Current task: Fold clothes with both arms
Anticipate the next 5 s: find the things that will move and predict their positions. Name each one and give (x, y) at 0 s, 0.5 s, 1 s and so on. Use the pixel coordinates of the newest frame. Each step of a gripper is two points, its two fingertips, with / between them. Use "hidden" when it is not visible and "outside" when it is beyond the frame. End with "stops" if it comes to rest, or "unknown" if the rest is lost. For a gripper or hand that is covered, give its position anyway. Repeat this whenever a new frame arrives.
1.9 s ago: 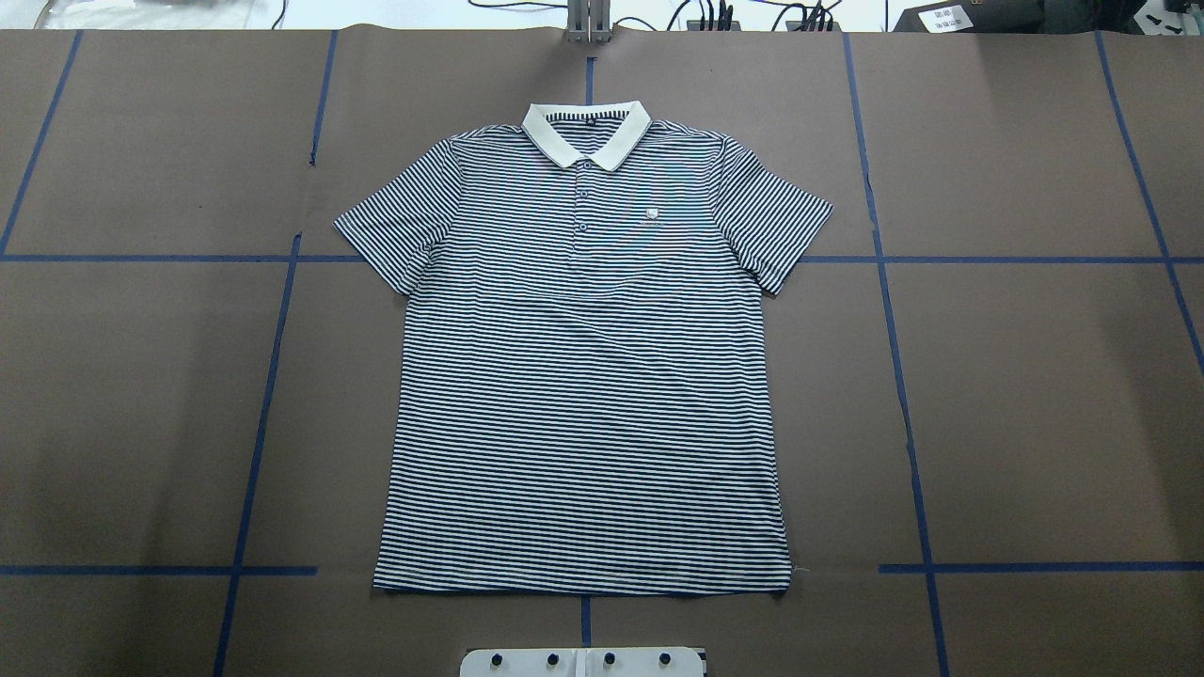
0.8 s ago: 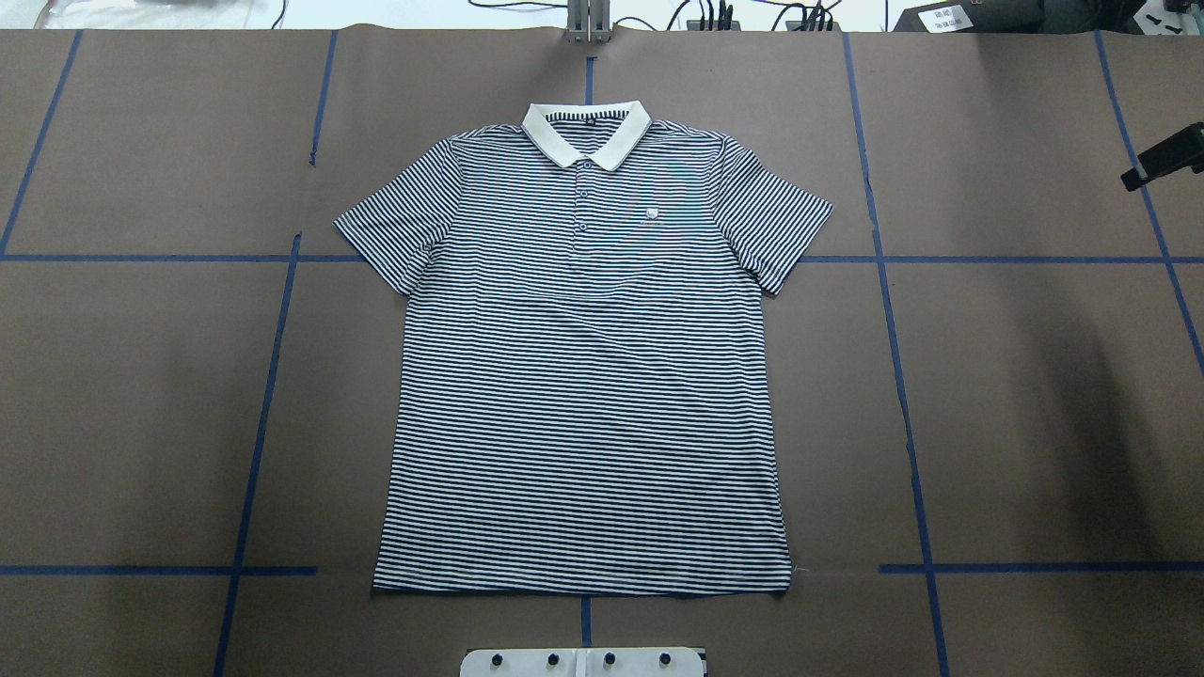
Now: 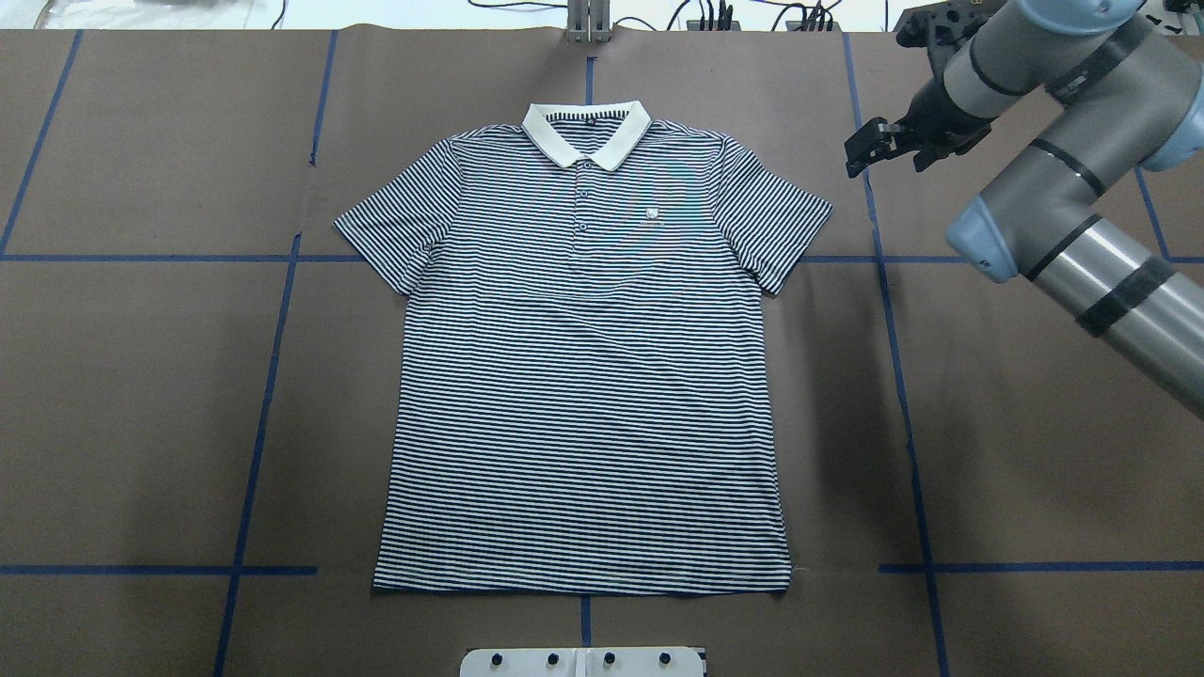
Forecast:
robot's left gripper: outside outside outside outside outside outside outside outside outside/(0, 131) (106, 116)/(176, 121) (273, 181)/(339, 170)
robot's right gripper: (847, 173)/(908, 168) (793, 193)/(853, 191) (791, 210)/(849, 206) (795, 210)/(843, 206) (812, 208)/(817, 208) (787, 191)/(789, 191) (719, 191)/(720, 191) (662, 184)/(663, 183) (647, 184)/(668, 181) (632, 175)/(697, 171) (700, 158)/(773, 159)

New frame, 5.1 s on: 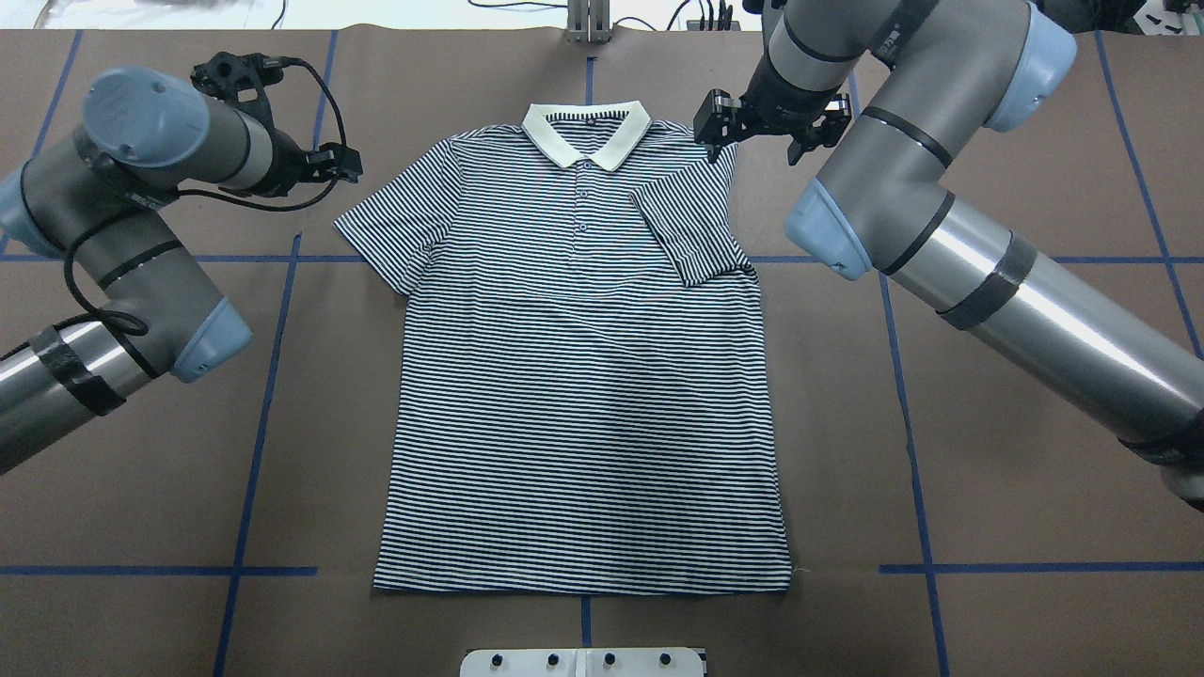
robot's left gripper: (288, 188)/(352, 177) (312, 219)/(374, 209) (325, 225)/(385, 216) (338, 223)/(378, 218) (365, 214)/(369, 214) (420, 175)/(422, 175) (490, 172)/(491, 172) (518, 185)/(520, 185) (510, 189)/(548, 175) (446, 209)/(506, 193) (415, 223)/(475, 207)

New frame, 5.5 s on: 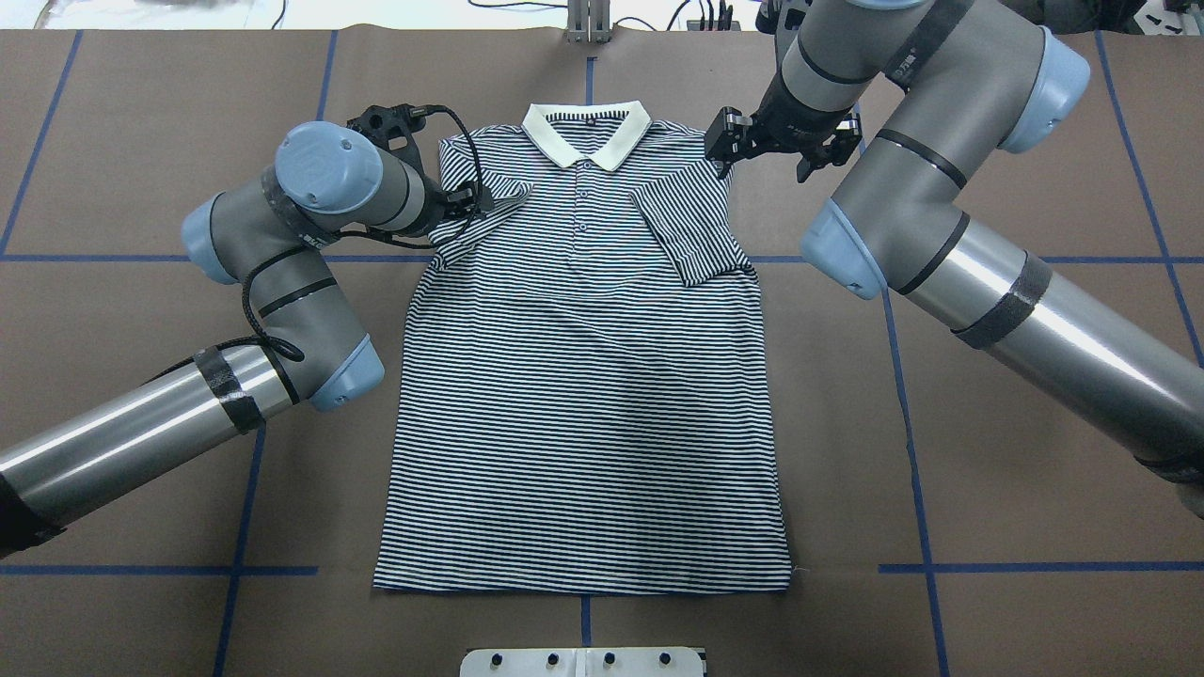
robot's left gripper: (423, 230)/(482, 214) (437, 231)/(497, 214) (459, 242)/(519, 227) (489, 284)/(551, 270) (437, 311)/(505, 298) (351, 360)/(424, 348) (331, 372)/(405, 360) (331, 373)/(405, 361) (333, 374)/(407, 362) (335, 375)/(409, 363) (340, 381)/(414, 369)
robot's right gripper: (722, 174)/(794, 177) (723, 172)/(796, 175) (725, 172)/(798, 175) (731, 172)/(804, 175) (755, 221)/(828, 226) (748, 381)/(823, 393) (733, 515)/(806, 529) (749, 551)/(822, 563) (749, 567)/(819, 577) (765, 571)/(792, 575) (776, 570)/(778, 570)

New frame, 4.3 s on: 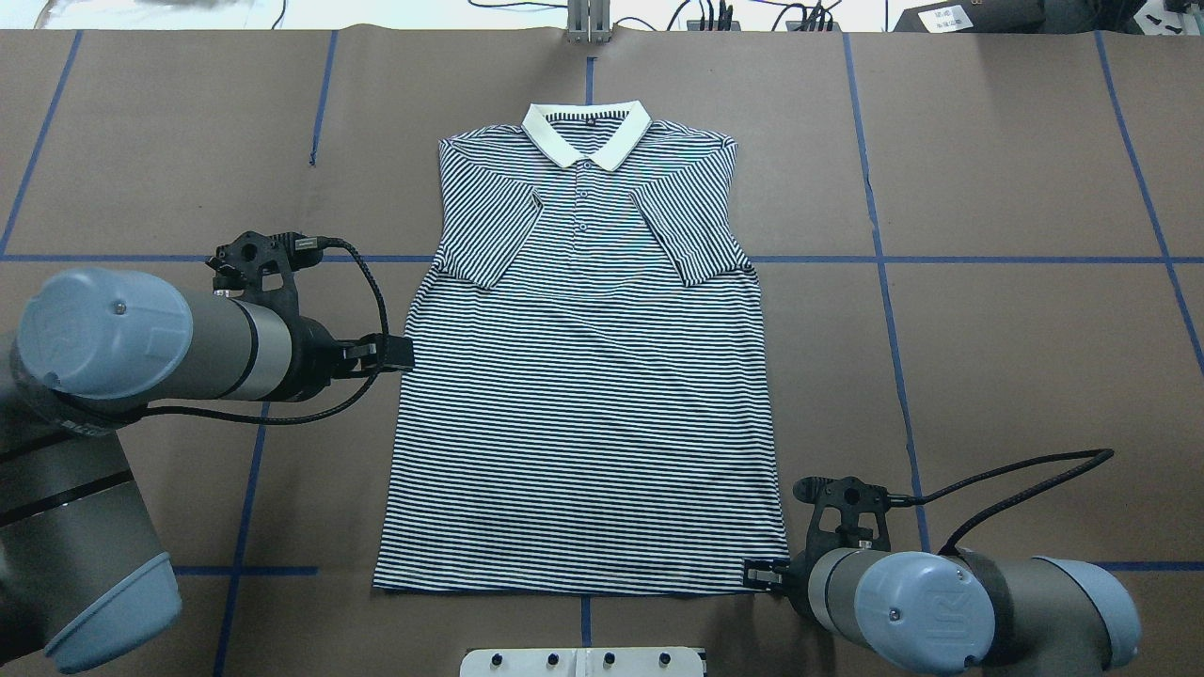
striped polo shirt: (585, 361) (585, 361) (585, 361) (585, 361) (585, 361) (585, 361) (585, 361) (583, 361) (585, 363) (594, 405) (604, 447)
robot's left gripper: (334, 374)/(408, 362) (338, 376)/(412, 365) (347, 421)/(420, 403) (359, 544)/(433, 517) (355, 570)/(429, 542) (352, 578)/(426, 551) (359, 585)/(423, 562) (393, 575)/(401, 572) (403, 573)/(405, 572) (399, 623)/(402, 622) (406, 674)/(410, 673)
robot's right gripper: (751, 569)/(811, 577) (778, 572)/(780, 572) (774, 567)/(775, 568) (771, 564)/(773, 564) (767, 562)/(769, 563) (767, 562)/(768, 562) (767, 561)/(768, 561) (769, 560)/(770, 560) (778, 565)/(779, 565) (819, 622)/(820, 622) outside

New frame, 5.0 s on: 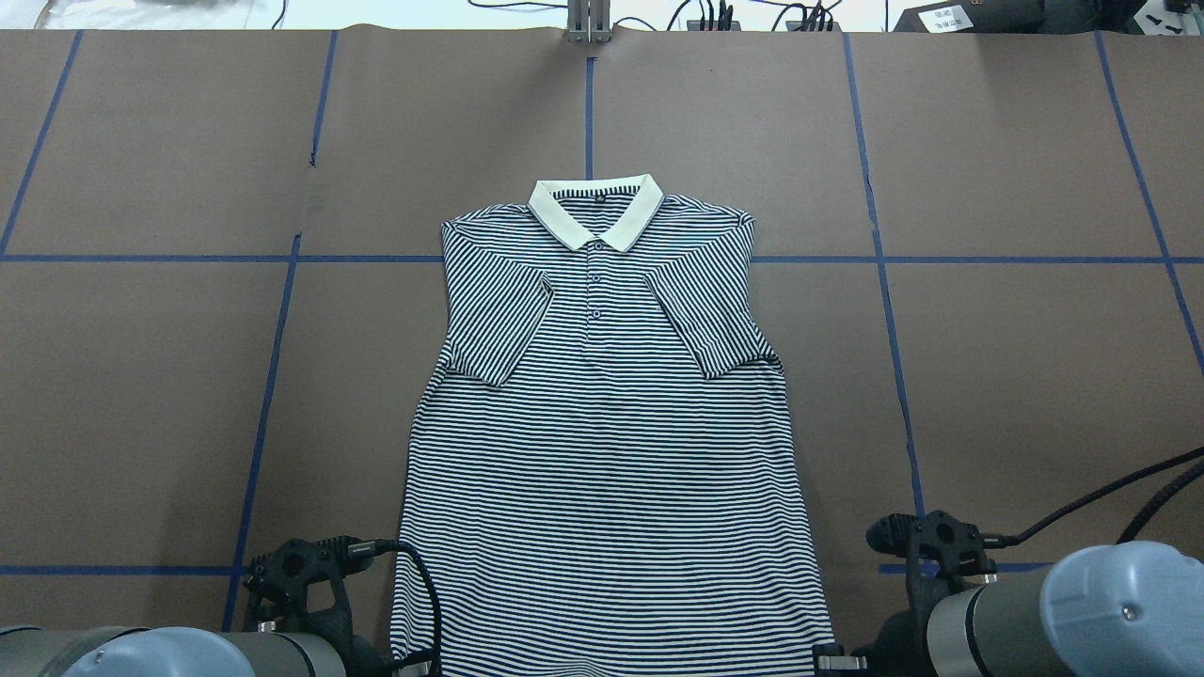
striped polo shirt: (604, 448) (601, 405) (597, 362) (595, 323) (595, 305) stops
robot's left gripper: (406, 674)/(410, 673) (405, 560)/(409, 559) (410, 383)/(413, 382) (409, 279)/(412, 278) (406, 233)/(408, 232) (411, 200)/(413, 199) (428, 187)/(430, 186) (414, 198)/(448, 184) (396, 201)/(459, 176) (406, 206)/(470, 179) (412, 213)/(476, 186)
robot's right gripper: outside (799, 520)/(801, 520) (763, 321)/(764, 322) (746, 211)/(748, 211) (762, 177)/(764, 177) (750, 164)/(751, 164) (748, 165)/(749, 165) (740, 171)/(753, 172) (731, 186)/(786, 194) (766, 287)/(831, 297) (742, 353)/(806, 357)

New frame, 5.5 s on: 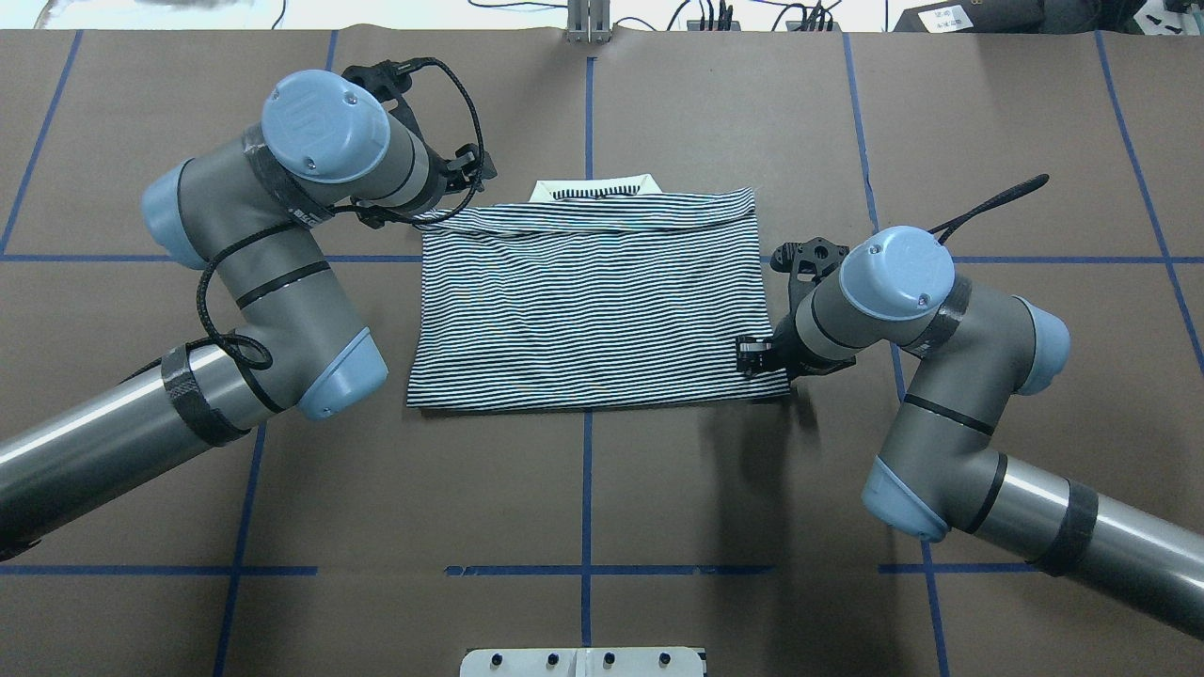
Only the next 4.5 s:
striped polo shirt: (595, 301) (595, 301) (618, 333) (688, 427) (716, 469) (717, 472) (717, 472) (717, 472) (703, 464) (655, 431)
robot's left gripper: (413, 213)/(477, 185) (412, 213)/(477, 185) (417, 216)/(481, 188) (426, 226)/(491, 199) (445, 257)/(511, 231) (471, 401)/(535, 367) (476, 457)/(536, 423) (487, 448)/(518, 431) (487, 409)/(489, 408) (455, 321)/(457, 320)
robot's right gripper: (744, 372)/(786, 373) (759, 378)/(765, 378) (783, 400)/(784, 400) (830, 568)/(832, 568) (813, 672)/(836, 673) (766, 534)/(840, 548) (763, 471)/(837, 491) (762, 467)/(835, 487) (761, 462)/(835, 482) (765, 449)/(838, 470)

